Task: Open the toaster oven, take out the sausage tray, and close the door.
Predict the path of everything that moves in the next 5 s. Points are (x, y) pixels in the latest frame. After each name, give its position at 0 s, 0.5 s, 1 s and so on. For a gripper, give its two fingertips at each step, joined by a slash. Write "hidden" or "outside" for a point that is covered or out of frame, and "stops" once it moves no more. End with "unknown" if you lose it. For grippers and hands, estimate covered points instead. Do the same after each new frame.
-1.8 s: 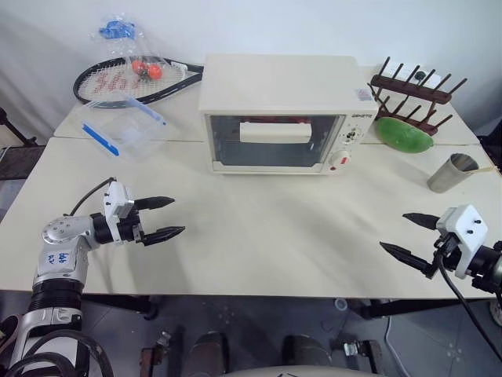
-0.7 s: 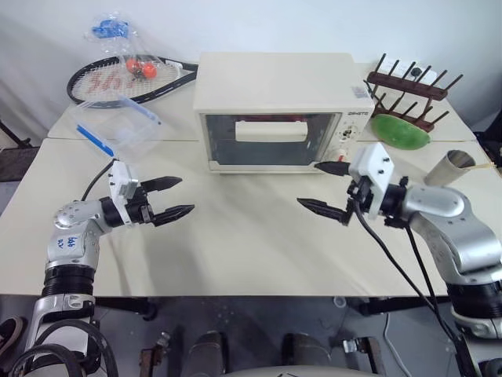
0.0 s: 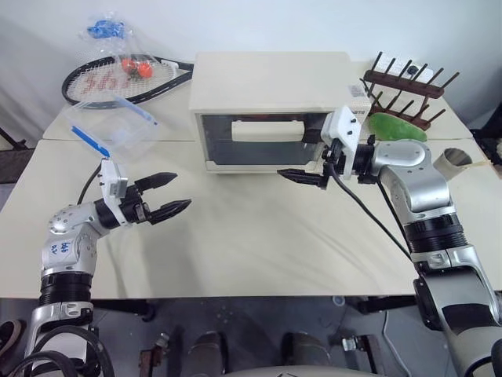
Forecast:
glass oven door with white handle: (264, 143) (257, 152) (258, 162) (257, 164) (261, 169) (263, 176) (264, 191) (265, 198) (259, 200) (255, 200) (255, 200)
smooth red sausage: (253, 120) (243, 120) (244, 120) (244, 120) (247, 121) (249, 121) (251, 120) (253, 120) (246, 120) (240, 120) (240, 121)
split red sausage: (255, 115) (245, 115) (246, 115) (246, 115) (249, 115) (251, 115) (253, 115) (255, 115) (247, 115) (242, 115) (242, 116)
left gripper: (177, 174)/(191, 201) (169, 159)/(184, 179) (150, 152)/(155, 162) (190, 143)/(193, 148) (211, 151)/(214, 156) (219, 160)/(220, 164) (225, 181)/(225, 184) (225, 199)/(225, 201) (205, 193)/(206, 196) (186, 184)/(187, 187) (178, 179)/(181, 183)
right gripper: (289, 135)/(276, 171) (283, 155)/(269, 196) (281, 169)/(267, 210) (279, 173)/(264, 213) (282, 182)/(266, 221) (301, 186)/(290, 222) (347, 196)/(336, 235) (309, 162)/(293, 202) (279, 140)/(271, 164) (265, 128)/(264, 139) (263, 129)/(263, 135)

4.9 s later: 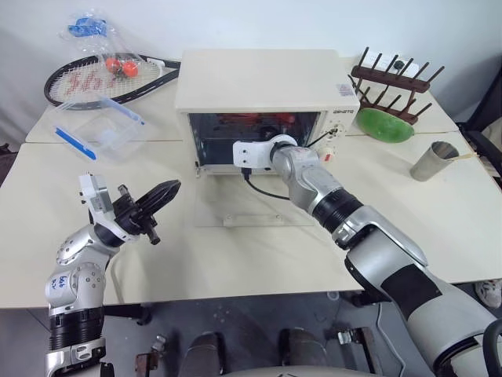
glass oven door with white handle: (255, 200) (255, 200) (255, 201) (255, 201) (256, 201) (260, 200) stops
metal baking tray: (254, 120) (253, 130) (251, 139) (251, 151) (252, 167) (251, 178) (254, 180) (256, 180) (257, 182) (259, 187) (253, 198)
smooth red sausage: (240, 120) (239, 126) (238, 132) (237, 143) (237, 160) (231, 172) (233, 179) (236, 194) (237, 204) (238, 206) (232, 217)
split red sausage: (242, 115) (242, 120) (242, 125) (242, 135) (240, 151) (233, 160) (236, 162) (237, 163) (239, 164) (241, 169) (236, 179)
red sausage: (282, 115) (281, 122) (281, 129) (281, 138) (283, 150) (277, 158) (279, 158) (280, 157) (282, 159) (283, 165) (279, 178)
left gripper: (179, 181)/(180, 184) (174, 173)/(182, 180) (169, 165)/(183, 175) (168, 163)/(185, 173) (175, 170)/(186, 175) (189, 183)/(186, 190) (202, 188)/(195, 204) (211, 182)/(202, 201) (213, 186)/(208, 199) (221, 194)/(218, 199) (215, 204)/(213, 209)
right gripper: (263, 126)/(263, 133) (263, 138)/(262, 143) (263, 149)/(262, 154) (265, 163)/(265, 167) (268, 179)/(269, 184) (267, 189)/(268, 193) (269, 189)/(271, 194) (271, 189)/(272, 193) (272, 191)/(274, 195) (271, 194)/(272, 207) (282, 206)/(282, 237)

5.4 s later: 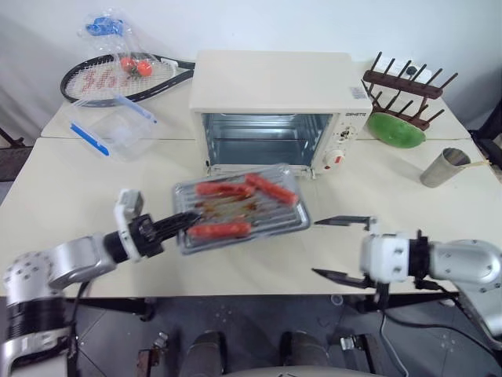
glass oven door with white handle: (262, 200) (267, 200) (266, 199) (266, 185) (268, 143) (271, 143) (272, 143) (280, 142) (283, 143) (276, 142) (274, 142)
metal baking tray: (241, 209) (189, 222) (137, 218) (118, 213) (139, 222) (183, 233) (238, 225) (270, 230) (272, 237) (268, 236) (266, 237)
smooth red sausage: (219, 230) (177, 243) (142, 240) (133, 235) (149, 241) (177, 250) (220, 240) (251, 239) (255, 245) (252, 243) (250, 244)
split red sausage: (224, 189) (173, 203) (119, 205) (100, 205) (122, 211) (166, 220) (225, 225) (259, 227) (266, 232) (261, 231) (259, 232)
red sausage: (271, 189) (219, 199) (173, 190) (154, 184) (175, 194) (221, 211) (281, 219) (314, 232) (316, 241) (310, 239) (308, 239)
left gripper: (201, 215)/(198, 219) (154, 233)/(152, 238) (112, 239)/(112, 244) (100, 237)/(100, 242) (119, 242)/(119, 247) (154, 248)/(152, 252) (201, 229)/(199, 233) (235, 222)/(232, 225) (242, 218)/(236, 226) (223, 208)/(217, 228) (186, 202)/(190, 230)
right gripper: (314, 223)/(311, 269) (348, 208)/(340, 242) (334, 221)/(331, 237) (311, 203)/(312, 206) (314, 145)/(315, 148) (313, 156)/(314, 160) (325, 217)/(325, 220) (336, 217)/(336, 220) (345, 218)/(345, 221) (352, 214)/(352, 223) (363, 204)/(361, 228)

